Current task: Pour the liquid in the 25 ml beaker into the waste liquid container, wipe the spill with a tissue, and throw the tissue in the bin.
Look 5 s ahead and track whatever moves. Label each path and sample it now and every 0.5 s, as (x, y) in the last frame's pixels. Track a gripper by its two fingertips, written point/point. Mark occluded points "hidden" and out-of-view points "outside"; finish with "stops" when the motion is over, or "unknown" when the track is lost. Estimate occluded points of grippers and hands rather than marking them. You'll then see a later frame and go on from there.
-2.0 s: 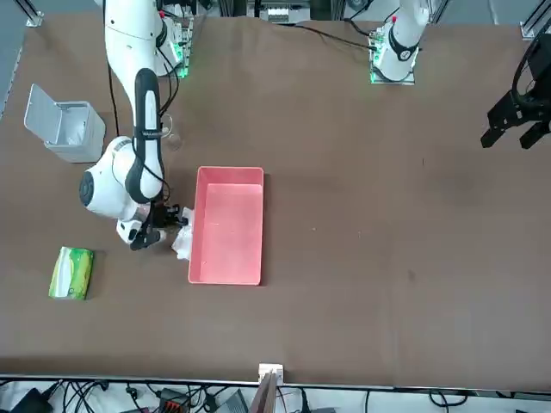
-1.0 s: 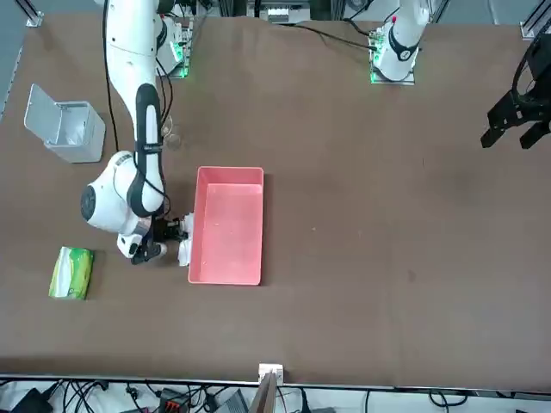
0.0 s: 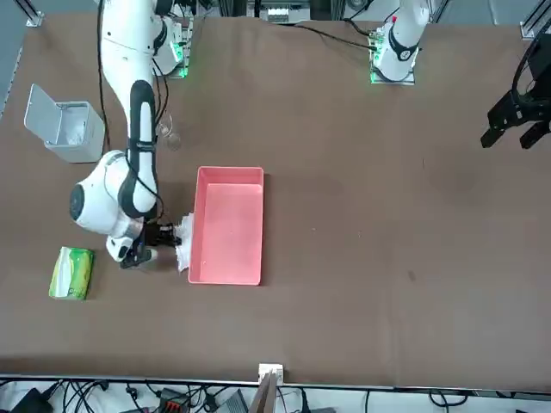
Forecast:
white tissue: (184, 242) (162, 233) (140, 225) (118, 210) (84, 171) (56, 139) (48, 124) (50, 118) (57, 116) (60, 113) (64, 116)
left gripper: (182, 240)/(181, 244) (161, 226)/(159, 230) (140, 211)/(138, 216) (115, 193)/(112, 198) (77, 156)/(74, 161) (48, 122)/(46, 127) (40, 105)/(37, 110) (44, 99)/(42, 104) (51, 98)/(50, 103) (54, 96)/(52, 101) (54, 97)/(48, 103)

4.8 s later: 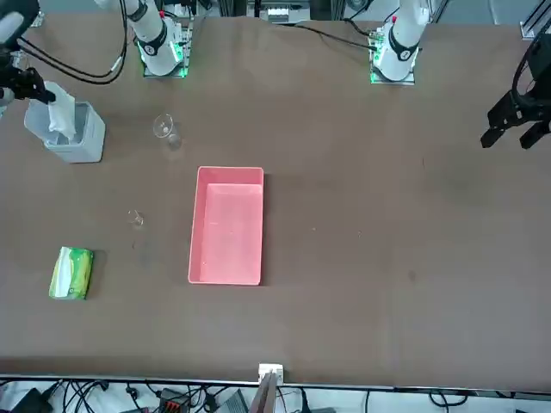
white tissue: (61, 112) (66, 119) (71, 127) (74, 131) stops
left gripper: (55, 96)/(53, 101) (53, 98)/(42, 106) (51, 100)/(31, 111) (51, 116)/(26, 130) (52, 146)/(25, 163) (53, 176)/(25, 196) (53, 174)/(22, 192) (52, 162)/(18, 174) (51, 150)/(15, 157) (51, 139)/(27, 144) (52, 128)/(44, 133)

